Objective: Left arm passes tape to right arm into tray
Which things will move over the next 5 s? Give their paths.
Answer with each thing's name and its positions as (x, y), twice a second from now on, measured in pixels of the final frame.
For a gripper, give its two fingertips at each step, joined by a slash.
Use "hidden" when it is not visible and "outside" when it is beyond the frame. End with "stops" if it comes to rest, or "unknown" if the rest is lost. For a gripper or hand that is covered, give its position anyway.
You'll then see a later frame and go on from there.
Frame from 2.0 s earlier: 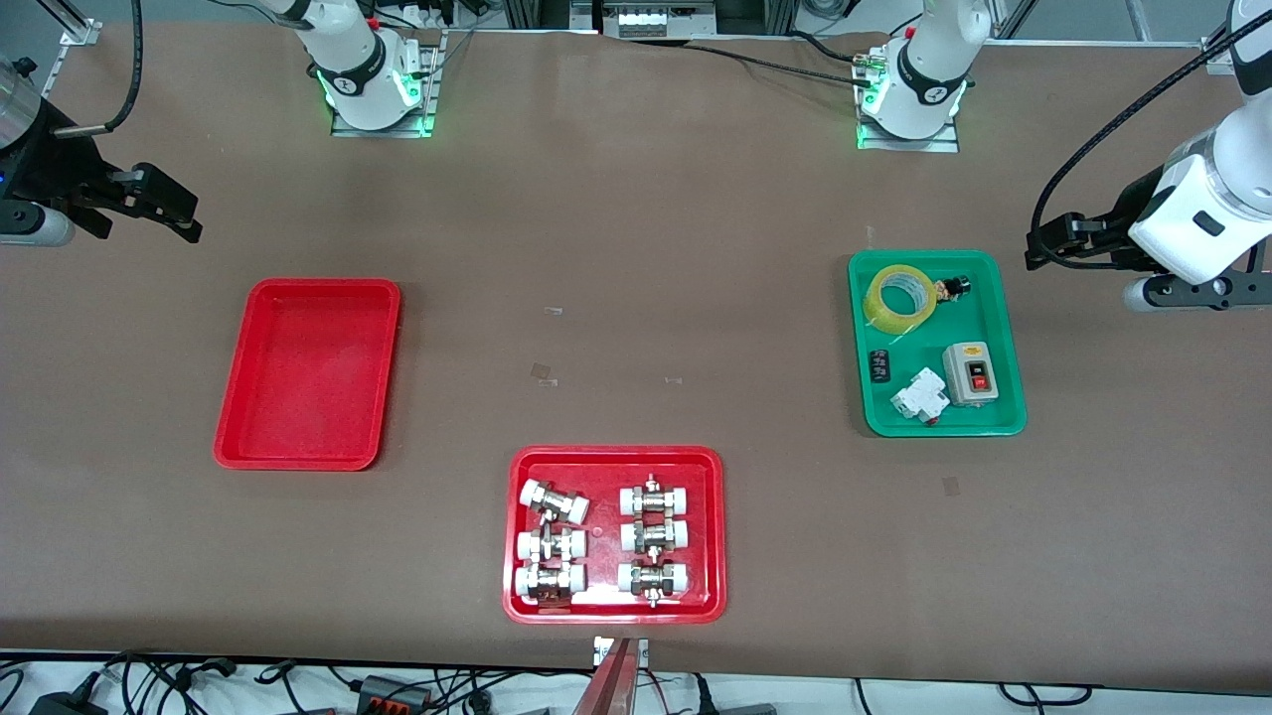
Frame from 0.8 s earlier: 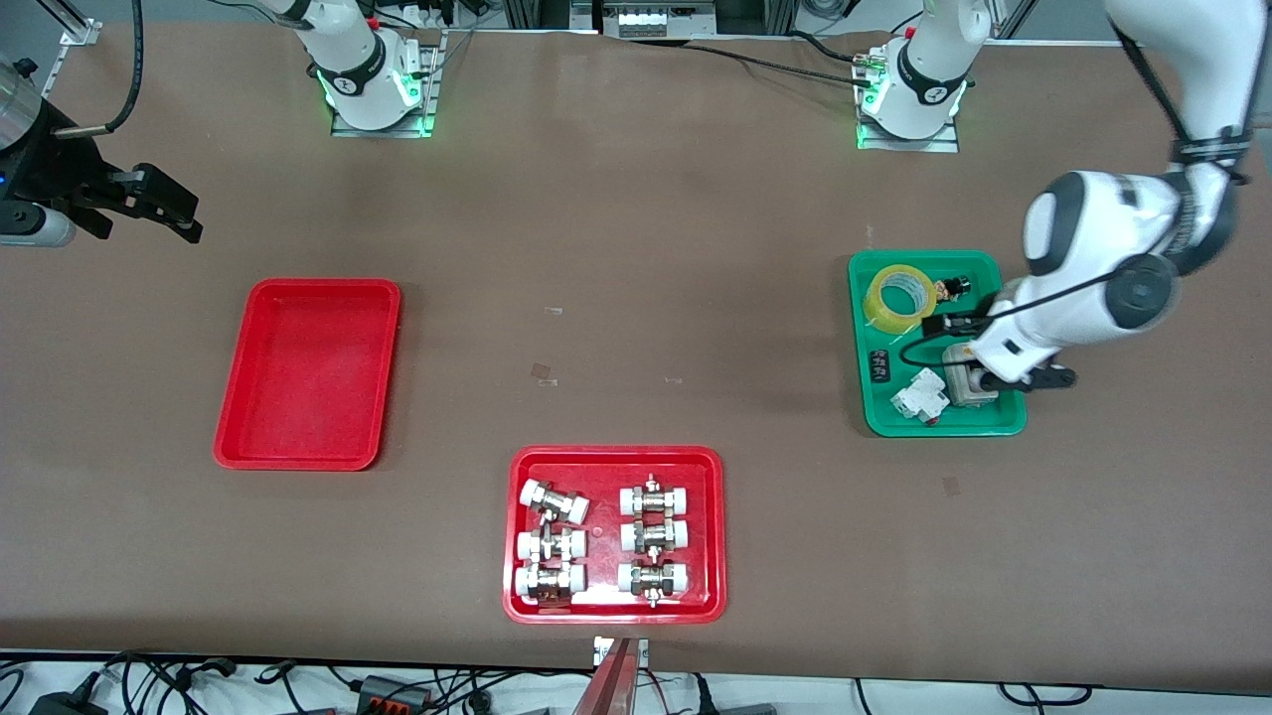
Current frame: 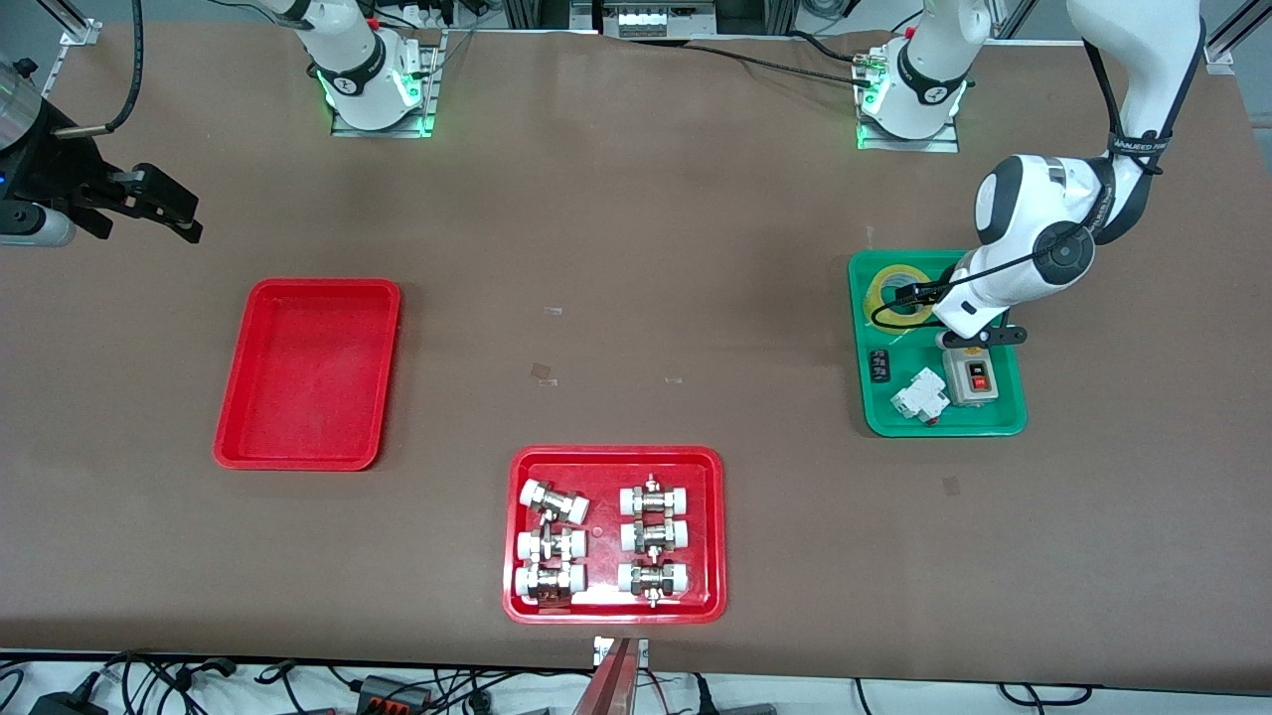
yellow tape roll: (898, 298) (899, 299) (900, 300) (914, 297) (945, 290) (814, 297) (669, 315) (550, 349) (516, 353) stops
robot's left gripper: (903, 302)/(953, 298) (902, 298)/(945, 294) (916, 297)/(930, 296) (934, 301)/(946, 300) (973, 286)/(987, 285) (885, 266)/(901, 268) (677, 303)/(690, 301) (567, 334)/(577, 327) (526, 333)/(533, 325) stops
robot's right gripper: (111, 232)/(194, 236) (111, 232)/(194, 236) (111, 232)/(194, 236) (111, 231)/(194, 236) (112, 232)/(194, 236) (151, 236)/(226, 237) (222, 266)/(260, 245) (333, 327)/(358, 302) (418, 377)/(440, 347) (459, 393)/(485, 363) (470, 388)/(491, 365)

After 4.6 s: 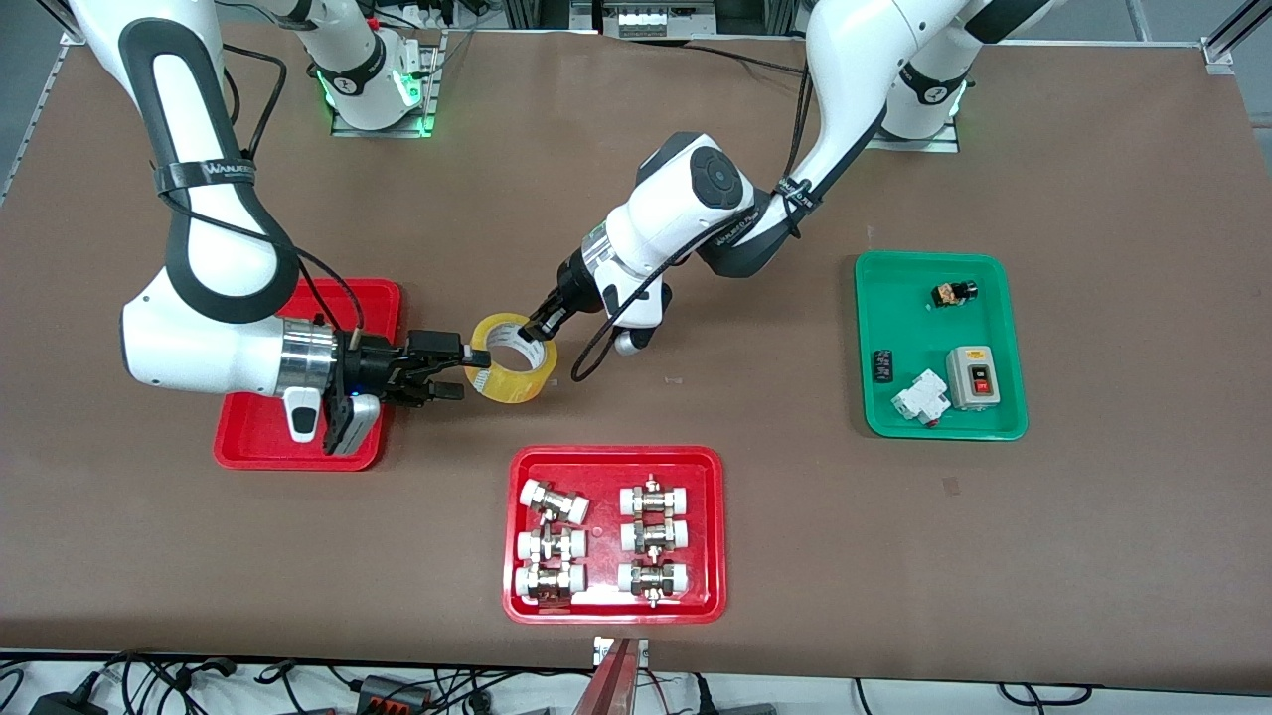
yellow tape roll: (511, 357) (512, 363) (504, 367) (493, 371) (483, 375) (405, 360) (330, 347) (324, 353) (317, 358) stops
robot's left gripper: (521, 337)/(527, 328) (522, 341)/(528, 332) (522, 342)/(528, 333) (521, 357)/(534, 337) (611, 417)/(647, 379) (719, 385)/(773, 362) (911, 316)/(983, 315) (938, 290)/(1016, 287) (948, 279)/(1027, 281) (995, 294)/(1076, 291) (1013, 256)/(1096, 256)
robot's right gripper: (462, 392)/(487, 362) (473, 387)/(492, 366) (476, 386)/(491, 369) (474, 388)/(490, 371) (458, 392)/(473, 376) (342, 373)/(351, 360) (297, 355)/(304, 341) (284, 367)/(300, 342) (249, 387)/(284, 352) (203, 331)/(264, 310) (152, 267)/(224, 259)

